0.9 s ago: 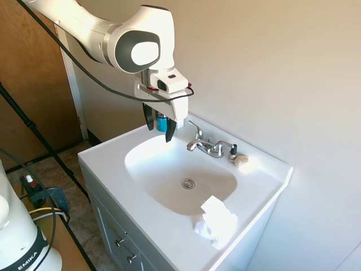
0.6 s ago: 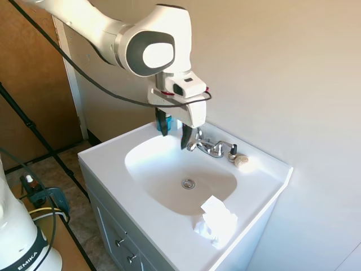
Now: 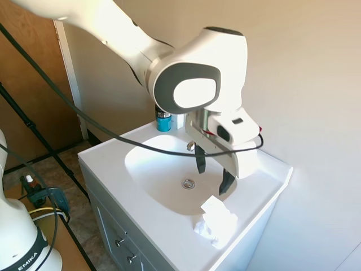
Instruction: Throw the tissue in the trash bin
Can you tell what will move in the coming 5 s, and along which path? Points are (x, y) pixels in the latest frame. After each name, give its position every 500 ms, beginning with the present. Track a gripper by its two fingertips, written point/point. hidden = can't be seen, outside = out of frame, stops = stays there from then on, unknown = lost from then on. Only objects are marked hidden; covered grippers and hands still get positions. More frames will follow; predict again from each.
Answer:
crumpled white tissue: (217, 222) (217, 222) (216, 222) (216, 218) (217, 216) (218, 199) (197, 146) (148, 104) (124, 112) (105, 121) (113, 126)
gripper: (223, 193)/(204, 173) (227, 215)/(209, 194) (230, 229)/(214, 208) (225, 224)/(213, 207) (222, 219)/(217, 211) (223, 201)/(223, 201) (200, 141)/(200, 141) (149, 101)/(149, 101) (119, 96)/(119, 96) (110, 120)/(110, 120) (118, 128)/(118, 128)

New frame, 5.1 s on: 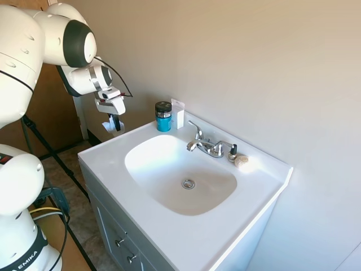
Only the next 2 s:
gripper: (119, 128)/(119, 128) (126, 129)/(123, 129) (127, 131)/(121, 129) (127, 117)/(118, 115) (126, 100)/(117, 100)

